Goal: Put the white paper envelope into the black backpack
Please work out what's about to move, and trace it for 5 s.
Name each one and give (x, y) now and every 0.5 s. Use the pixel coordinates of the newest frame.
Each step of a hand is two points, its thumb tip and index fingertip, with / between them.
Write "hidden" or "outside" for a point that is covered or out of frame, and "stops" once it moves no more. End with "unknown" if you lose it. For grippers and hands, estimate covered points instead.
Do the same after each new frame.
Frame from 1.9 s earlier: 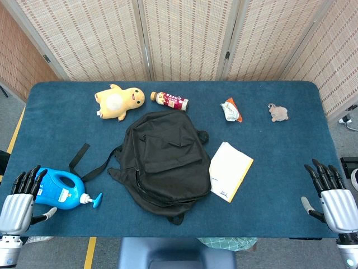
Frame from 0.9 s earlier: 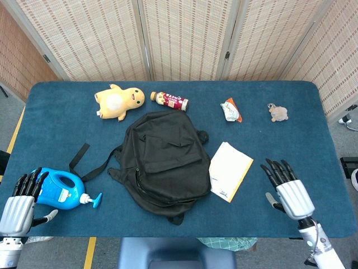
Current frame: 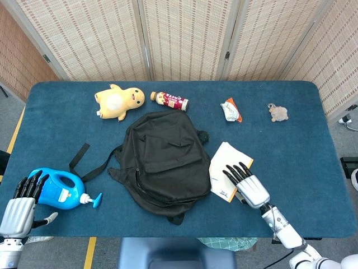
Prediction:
white paper envelope: (230, 171) (230, 171) (230, 171) (229, 170) (226, 165) (226, 165) (227, 164) (228, 164) (237, 162) (257, 156) (268, 155)
left robot hand: (57, 213)/(48, 175) (56, 214)/(48, 176) (56, 214)/(48, 176) (56, 215)/(47, 176) (56, 215)/(47, 177) (56, 215)/(47, 177) (56, 215)/(48, 177) (56, 215)/(48, 177) (66, 207)/(63, 168) (94, 199)/(102, 161) (129, 203)/(148, 169)
right robot hand: (235, 193)/(223, 171) (235, 193)/(224, 171) (235, 192)/(222, 171) (231, 189)/(218, 169) (227, 183)/(214, 162) (224, 182)/(211, 162) (223, 180)/(215, 169) (227, 179)/(224, 173) (245, 171)/(242, 164) (271, 167)/(269, 157) (283, 166)/(282, 156)

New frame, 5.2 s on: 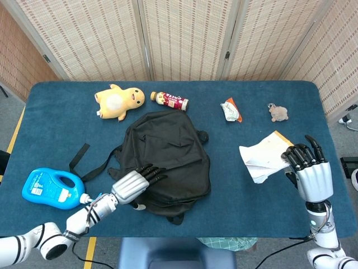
white paper envelope: (268, 157) (269, 157) (269, 158) (267, 160) (255, 172) (223, 192) (185, 192) (179, 187) (182, 188) (177, 182) (172, 174)
left robot hand: (145, 207)/(167, 177) (152, 201)/(166, 175) (156, 193)/(163, 174) (156, 186)/(160, 175) (154, 169)/(156, 160) (147, 147)/(147, 139) (143, 141)/(141, 133) (142, 140)/(141, 133) (141, 142)/(141, 135) stops
right robot hand: (284, 167)/(282, 156) (284, 167)/(282, 156) (284, 168)/(282, 156) (282, 170)/(282, 159) (274, 183)/(274, 171) (243, 196)/(240, 186) (198, 192)/(195, 184) (189, 191)/(185, 184) (192, 197)/(189, 191) (185, 194)/(182, 188) (174, 188)/(171, 182)

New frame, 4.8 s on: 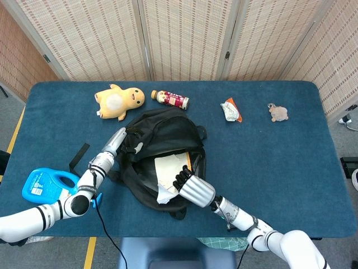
white paper envelope: (173, 175) (169, 172) (172, 169) (167, 167) (165, 166) (167, 166) (168, 166) hidden hidden hidden hidden
left robot hand: (142, 143)/(141, 136) (142, 143)/(141, 136) (140, 142)/(139, 134) (139, 143)/(139, 135) (139, 143)/(139, 135) (138, 143)/(138, 135) (136, 143)/(139, 136) (141, 157)/(144, 140) (131, 152)/(135, 132) (106, 158)/(112, 137) (82, 164)/(86, 142)
right robot hand: (177, 189)/(174, 183) (170, 187)/(166, 180) (175, 182)/(172, 176) (168, 180)/(166, 174) (165, 180)/(160, 172) (166, 184)/(156, 168) (184, 186)/(174, 168) (213, 189)/(200, 170) (230, 188)/(215, 165) (256, 186)/(244, 156) (279, 183)/(272, 150)

